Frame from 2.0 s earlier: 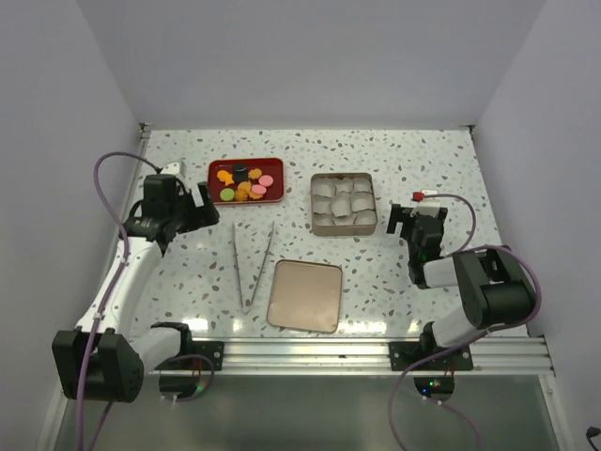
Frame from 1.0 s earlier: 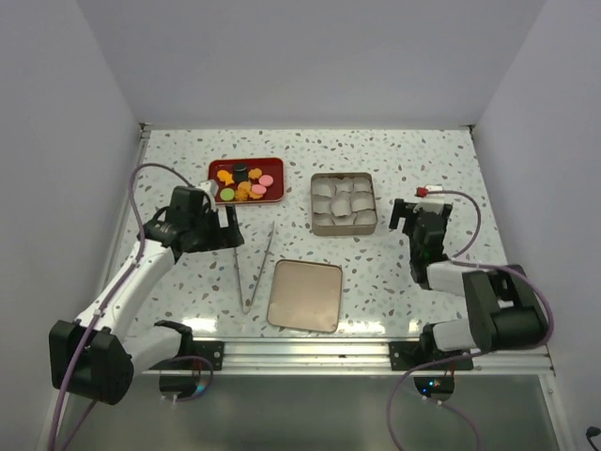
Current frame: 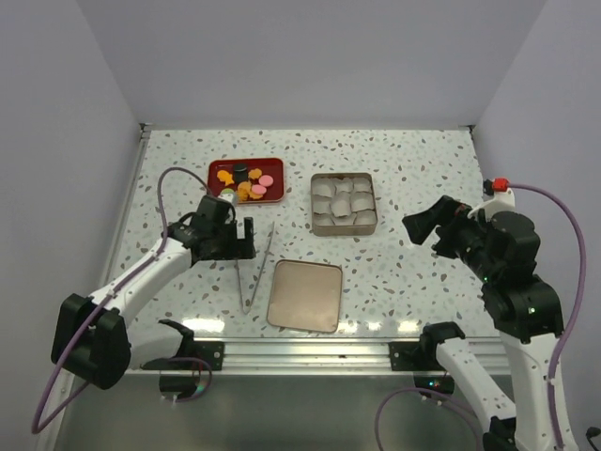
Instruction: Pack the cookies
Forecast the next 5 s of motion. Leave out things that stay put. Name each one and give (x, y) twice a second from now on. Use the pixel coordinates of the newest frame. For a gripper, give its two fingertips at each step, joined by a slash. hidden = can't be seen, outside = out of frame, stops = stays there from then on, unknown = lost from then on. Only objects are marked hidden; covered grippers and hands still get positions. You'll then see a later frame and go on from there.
metal tongs: (251, 265) (251, 265) (251, 265) (248, 263) (247, 252) (252, 235) (253, 228) (252, 222) stops
robot's left gripper: (224, 255)/(254, 254) (229, 275)/(260, 276) (234, 276)/(264, 277) (236, 267)/(263, 267) (234, 262)/(255, 262) (243, 232)/(264, 234) (244, 230)/(265, 232) (247, 220)/(268, 222) (247, 218)/(267, 219) (244, 220)/(266, 221) (243, 224)/(267, 225)
robot's right gripper: (405, 217)/(436, 226) (404, 229)/(436, 234) (399, 236)/(431, 239) (401, 238)/(434, 242) (395, 229)/(427, 232) (324, 200)/(352, 201) (269, 200)/(297, 202) (256, 205)/(285, 208) (254, 203)/(274, 207) (256, 202)/(265, 205) (256, 200)/(262, 203)

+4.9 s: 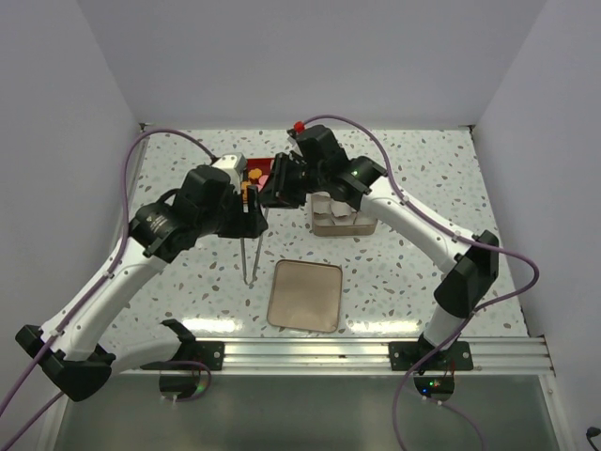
metal tongs: (253, 222) (246, 219) (241, 215) (240, 214) (239, 211) (243, 207) (260, 200) (259, 203) (259, 203) (268, 207) (276, 207)
robot's left gripper: (242, 224)/(267, 225) (234, 224)/(263, 225) (230, 232)/(261, 234) (228, 234)/(259, 236) (219, 229)/(256, 232) (218, 224)/(255, 229) (208, 228)/(245, 234) (232, 222)/(268, 232) (233, 234)/(266, 246) (236, 228)/(265, 238) (245, 230)/(266, 239)
robot's right gripper: (256, 201)/(263, 203) (254, 201)/(261, 204) (251, 194)/(256, 197) (251, 199)/(255, 202) (255, 207)/(257, 207) (255, 203)/(257, 204) (277, 196)/(278, 197) (273, 201)/(275, 201) (271, 203)/(272, 203) (282, 208)/(283, 209) (287, 210)/(288, 211)

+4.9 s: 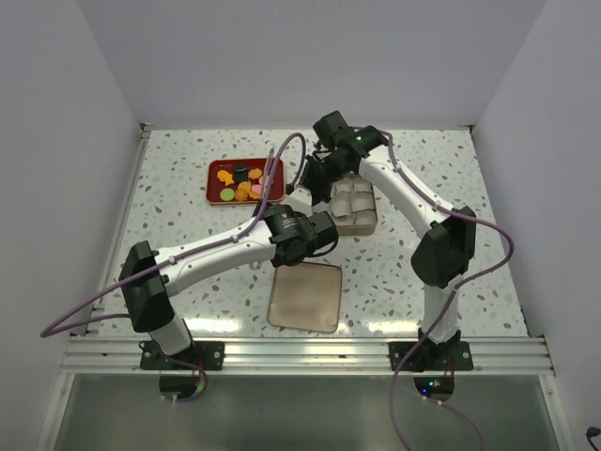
metal tongs: (275, 207) (283, 208) (277, 209) (280, 214) (243, 206) (236, 195) (238, 184) (236, 182) (230, 186) (231, 195) (230, 198)
robot's left gripper: (245, 230)/(266, 238) (248, 229)/(270, 238) (255, 233)/(273, 242) (264, 238)/(276, 243) (234, 231)/(241, 231) (229, 209)/(237, 209) (229, 202)/(242, 202) (227, 204)/(245, 204) (215, 206)/(235, 204) (220, 212)/(238, 211) (207, 215)/(237, 212)
robot's right gripper: (287, 210)/(288, 211) (286, 204)/(292, 210) (289, 189)/(305, 206) (319, 168)/(342, 195) (347, 191)/(373, 213) (347, 196)/(373, 215) (345, 195)/(372, 214) (344, 201)/(371, 219) (345, 202)/(371, 220) (346, 202)/(372, 220) (346, 208)/(373, 225)

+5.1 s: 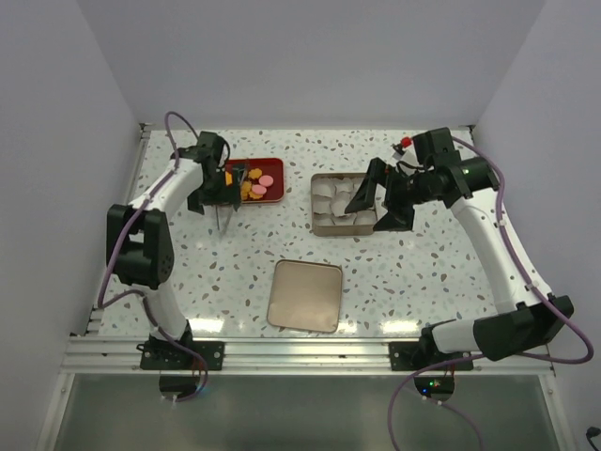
metal tongs: (229, 198) (229, 198) (229, 198) (229, 198) (226, 195) (224, 190) (225, 184) (227, 183) (230, 182) (229, 176) (269, 181)
black round sandwich cookie: (239, 169) (239, 169) (239, 169) (239, 169) (238, 168) (237, 167) (237, 166) (238, 166) (239, 164) (239, 156) (286, 159)
robot's left gripper: (205, 213)/(235, 210) (210, 211)/(240, 208) (213, 210)/(240, 208) (220, 211)/(237, 210) (215, 210)/(230, 210) (215, 202)/(227, 202) (216, 187)/(232, 187) (217, 196)/(233, 196) (223, 196)/(233, 197) (223, 194)/(232, 194) (263, 189)/(273, 191)

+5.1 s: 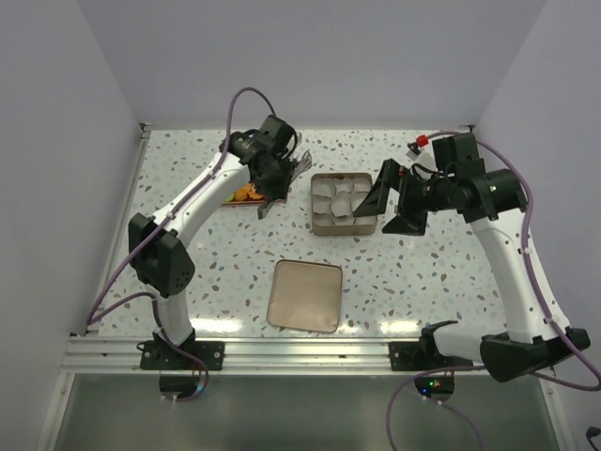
metal tongs: (285, 183) (308, 203) (312, 203) (301, 194) (265, 189) (224, 193) (221, 196) (220, 197) (221, 179) (260, 169) (303, 187)
black round sandwich cookie: (304, 161) (328, 181) (329, 189) hidden (324, 186) (324, 186) (324, 186) (324, 186) (324, 186) (324, 186) hidden
orange fish-shaped cookie: hidden (226, 179) (226, 179) (226, 179) hidden hidden hidden hidden hidden (311, 148) (321, 168)
robot's left gripper: (275, 198)/(285, 200) (298, 215)/(307, 218) (299, 211)/(312, 214) (302, 201)/(317, 205) (259, 200)/(276, 203) (208, 211)/(229, 211) (206, 214)/(226, 215) (209, 211)/(225, 212) (214, 201)/(224, 201) (230, 173)/(240, 173) (303, 192)/(312, 195)
robot's right gripper: (356, 213)/(382, 229) (362, 226)/(390, 241) (362, 228)/(390, 241) (362, 227)/(390, 240) (361, 227)/(389, 240) (360, 228)/(388, 241) (358, 228)/(386, 240) (357, 227)/(385, 240) (356, 226)/(385, 239) (358, 223)/(385, 236) (362, 226)/(390, 238)

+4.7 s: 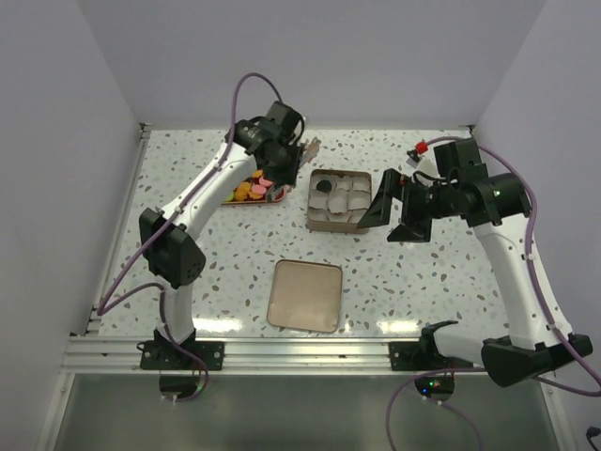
metal tongs: (294, 170) (311, 203) (308, 209) (306, 212) (303, 197) (265, 185) (246, 182) (251, 186) (252, 188) (261, 188) (291, 195)
orange fish-shaped cookie: (311, 148) (329, 185) (327, 191) (321, 201) (318, 204) stops
robot's left gripper: (284, 183)/(294, 185) (302, 214)/(311, 217) (293, 224)/(303, 227) (291, 220)/(305, 225) (292, 204)/(308, 208) (236, 197)/(253, 198) (236, 198)/(252, 199) (244, 196)/(259, 197) (247, 198)/(257, 199) (249, 187)/(260, 188) (281, 189)/(291, 192)

